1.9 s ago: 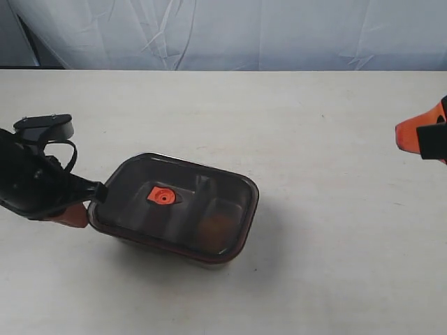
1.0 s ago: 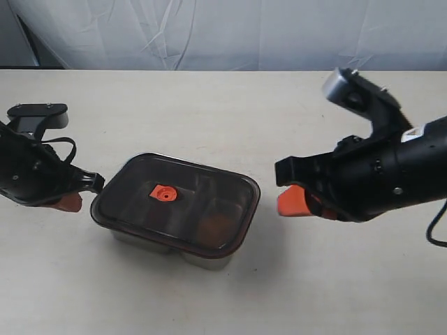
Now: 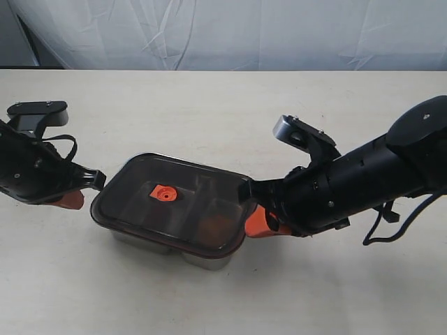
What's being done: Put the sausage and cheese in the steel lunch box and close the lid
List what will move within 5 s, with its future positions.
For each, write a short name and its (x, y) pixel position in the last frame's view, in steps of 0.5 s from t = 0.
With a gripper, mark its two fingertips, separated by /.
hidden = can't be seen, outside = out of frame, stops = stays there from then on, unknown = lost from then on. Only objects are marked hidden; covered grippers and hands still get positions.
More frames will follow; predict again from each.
robot's left gripper: (79, 203)/(79, 203) (79, 203)/(79, 203) (79, 203)/(79, 203) (79, 203)/(79, 203) (80, 203)/(80, 203) (80, 203)/(81, 203) (89, 205)/(90, 205) (70, 185)/(70, 185) (64, 174)/(64, 174) stops
robot's right gripper: (250, 231)/(251, 231) (253, 223)/(254, 223) (254, 219)/(254, 219) (254, 221)/(254, 221) (252, 225)/(252, 225) (258, 219)/(258, 219) (266, 183)/(266, 183) (277, 200)/(277, 200) (276, 220)/(276, 221) (270, 213)/(271, 214) (261, 202)/(261, 202)

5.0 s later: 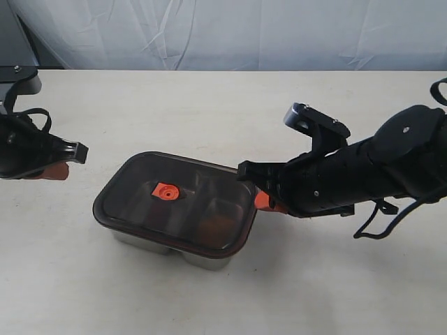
robot's left gripper: (64, 174)/(64, 174) (64, 173)/(64, 173) (64, 175)/(64, 175) (64, 175)/(64, 175) (64, 175)/(64, 175) (64, 174)/(65, 174) (92, 170)/(93, 170) (94, 170)/(95, 170) (95, 170)/(95, 170) (96, 176)/(96, 176) (116, 193)/(116, 193)
robot's right gripper: (261, 202)/(261, 202) (262, 199)/(262, 199) (258, 206)/(258, 206) (261, 249)/(261, 249) (259, 247)/(259, 247) (250, 237)/(251, 237) (251, 213)/(251, 213) (251, 266)/(251, 266) (241, 258)/(241, 258) (251, 225)/(251, 225) (231, 174)/(231, 174)

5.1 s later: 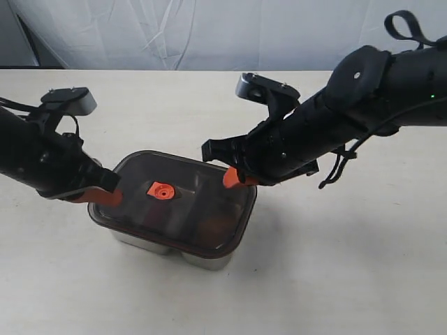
robot's left gripper: (117, 199)/(118, 200) (129, 212)/(129, 212) (132, 214)/(133, 214) (131, 213)/(132, 213) (128, 208)/(129, 208) (88, 214)/(88, 214) (89, 219)/(89, 219) (100, 185)/(101, 185) (123, 172)/(123, 172) (34, 130)/(35, 130) (5, 141)/(6, 141)
robot's right gripper: (230, 182)/(231, 182) (228, 197)/(228, 197) (227, 198)/(227, 199) (222, 193)/(222, 193) (191, 227)/(192, 227) (191, 230)/(191, 230) (192, 232)/(192, 231) (194, 215)/(194, 215) (196, 201)/(196, 201) (268, 175)/(268, 175) (281, 161)/(281, 161)

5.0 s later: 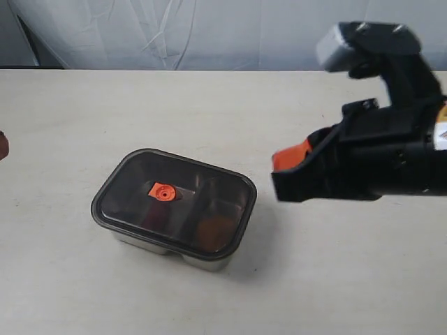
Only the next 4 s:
robot's left gripper: (5, 141)/(6, 141) (5, 142)/(6, 142) (5, 142)/(6, 142) (5, 142)/(6, 142) (15, 148)/(15, 149) outside outside outside outside
robot's right gripper: (281, 161)/(281, 161) outside outside outside stops

